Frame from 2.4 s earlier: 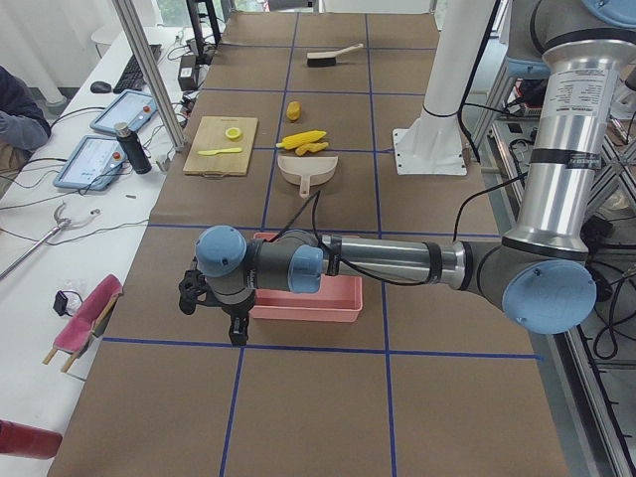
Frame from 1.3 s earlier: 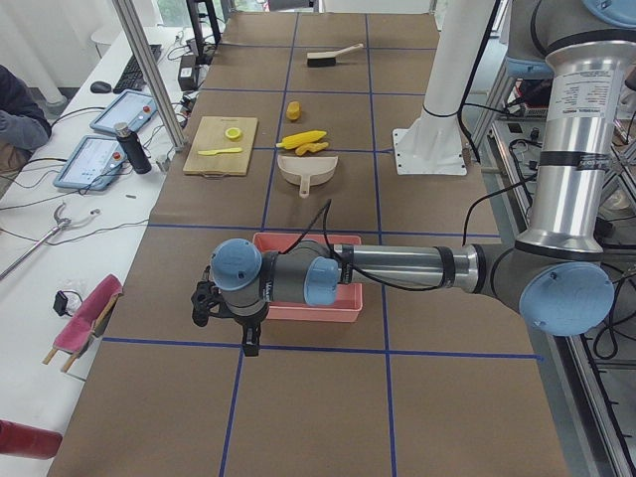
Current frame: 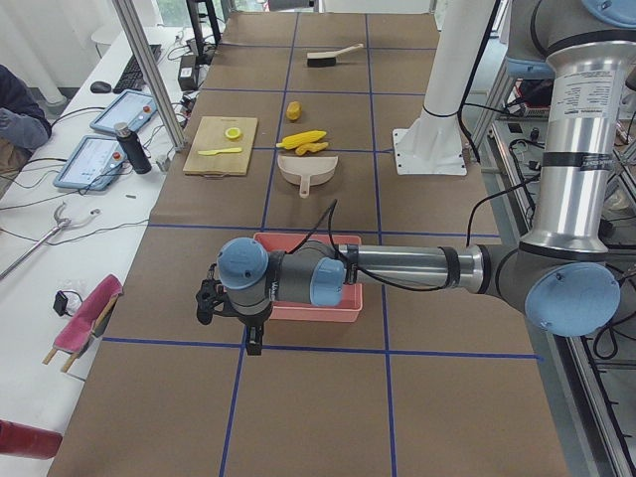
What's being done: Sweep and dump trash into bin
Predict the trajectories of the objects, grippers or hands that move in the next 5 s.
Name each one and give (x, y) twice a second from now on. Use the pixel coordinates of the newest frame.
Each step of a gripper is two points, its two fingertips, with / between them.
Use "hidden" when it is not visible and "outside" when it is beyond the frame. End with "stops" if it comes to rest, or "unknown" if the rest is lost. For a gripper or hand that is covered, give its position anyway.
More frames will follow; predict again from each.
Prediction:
robot's left gripper: (257, 346)/(260, 309) (258, 344)/(262, 307) (261, 350)/(264, 313) (261, 361)/(264, 325) (254, 347)/(261, 313) (242, 255)/(262, 232) (263, 201)/(291, 197) (280, 185)/(306, 185) (285, 189)/(311, 190) (284, 186)/(309, 185) (286, 180)/(310, 179)
robot's right gripper: (314, 12)/(313, 5) (314, 12)/(312, 5) (318, 20)/(316, 15) (329, 36)/(327, 31) (344, 43)/(341, 37) (348, 49)/(345, 42) (350, 57)/(347, 49) (352, 60)/(349, 52) (350, 62)/(348, 55) (349, 62)/(349, 59) (345, 56)/(344, 54)

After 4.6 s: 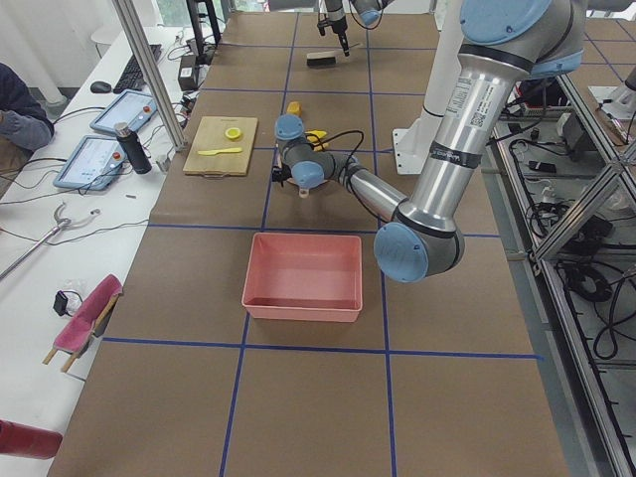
hand brush with black bristles: (332, 56) (322, 52) (311, 48) (302, 48) (299, 59) (298, 71) (302, 84) (305, 97) (307, 107) (309, 117) (316, 127)
yellow-brown toy potato: (293, 111) (293, 111) (293, 111) (293, 111) (293, 111) (293, 112) (293, 112) (293, 114) (293, 122) (292, 130) hidden
robot's left gripper: (284, 185)/(308, 184) (286, 179)/(310, 178) (289, 178)/(313, 177) (293, 184)/(317, 183) (296, 188)/(319, 187) stops
robot's right gripper: (349, 61)/(348, 59) (344, 54)/(343, 52) (333, 50)/(332, 48) (323, 52)/(321, 49) (323, 62)/(321, 58) (316, 75)/(315, 71) (319, 90)/(318, 87) (327, 100)/(326, 97) (328, 110)/(326, 106) (329, 122)/(329, 118) (337, 131)/(336, 128)

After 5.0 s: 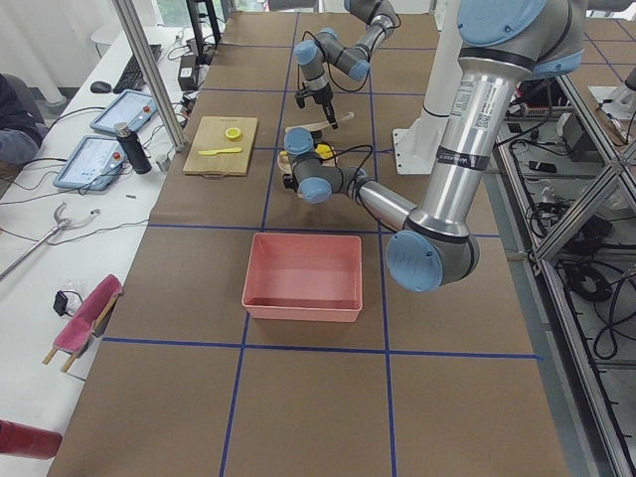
hand brush with black bristles: (316, 127) (318, 132) (320, 137) (303, 124) (285, 105) (290, 83) (295, 61) (300, 40) (315, 52) (318, 58) (320, 64)
beige dustpan: (306, 172) (306, 172) (306, 172) (306, 172) (305, 172) (295, 175) (284, 177) (274, 182) (265, 230) (282, 250) (301, 268)
yellow corn cob: (306, 151) (307, 153) (308, 156) (308, 156) (307, 156) (300, 160) (292, 163) (284, 168) (270, 211) (285, 231) (302, 250)
yellow-brown toy potato: hidden hidden (291, 162) (291, 162) (290, 162) (282, 163) (275, 164) (266, 168) (250, 219) (266, 240) (283, 259)
toy ginger root: (316, 157) hidden hidden hidden hidden hidden hidden hidden (288, 211) (304, 227) (321, 244)
robot's left gripper: (297, 190)/(318, 190) (304, 191)/(311, 191) (307, 191)/(308, 191) (307, 191)/(308, 191) (307, 189)/(308, 189) (307, 185)/(308, 185) (303, 179)/(303, 178) (296, 207)/(297, 207) (302, 255)/(303, 254) (337, 281)/(337, 280) (360, 291)/(360, 291)
robot's right gripper: (337, 131)/(336, 128) (339, 138)/(338, 135) (337, 143)/(337, 141) (329, 138)/(329, 136) (301, 106)/(302, 106) (268, 58)/(269, 57) (286, 48)/(286, 46) (322, 48)/(322, 47) (335, 58)/(335, 57) (340, 70)/(340, 68) (341, 77)/(340, 75)

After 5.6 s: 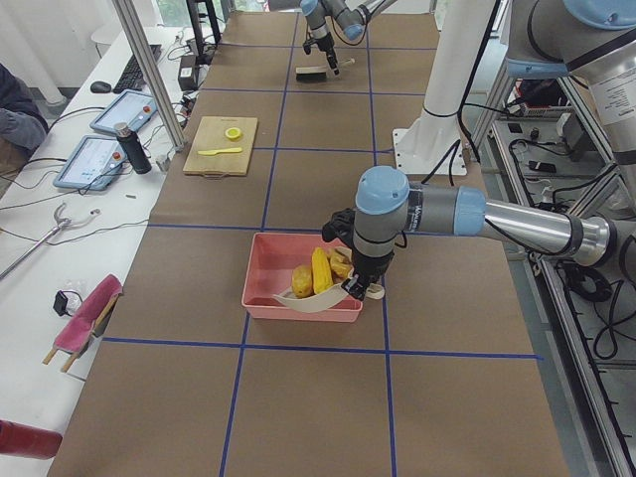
beige dustpan: (322, 288) (316, 274) (310, 259) (304, 244) (308, 217) (312, 190) (316, 167) stops
yellow corn cob: (321, 270) (306, 274) (292, 277) (277, 280) stops
yellow-brown toy potato: (302, 280) (291, 275) (279, 270) (268, 265) stops
toy ginger root: (340, 263) (332, 269) (325, 274) (317, 280) stops
robot's left gripper: (363, 294)/(364, 293) (357, 292)/(358, 291) (352, 287)/(353, 286) (340, 258)/(341, 257) (318, 224)/(319, 224) (307, 199)/(308, 199) (302, 185)/(303, 185) (307, 184)/(308, 184) (312, 179)/(314, 179) (304, 174)/(326, 174) (287, 179)/(311, 174)
robot's right gripper: (339, 79)/(339, 72) (326, 64)/(326, 58) (305, 37)/(306, 28) (306, 18)/(309, 9) (314, 8)/(318, 1) (307, 4)/outside stops

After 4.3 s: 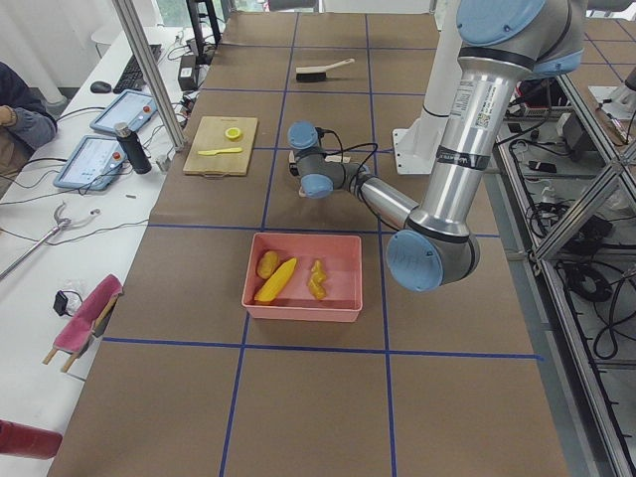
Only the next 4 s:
robot's left gripper: (308, 178)/(321, 178) (298, 172)/(323, 171) (264, 208)/(286, 196) (247, 292)/(262, 266) (270, 349)/(276, 314) (295, 358)/(297, 323) (302, 356)/(301, 320) (299, 353)/(298, 316) (296, 345)/(296, 309)

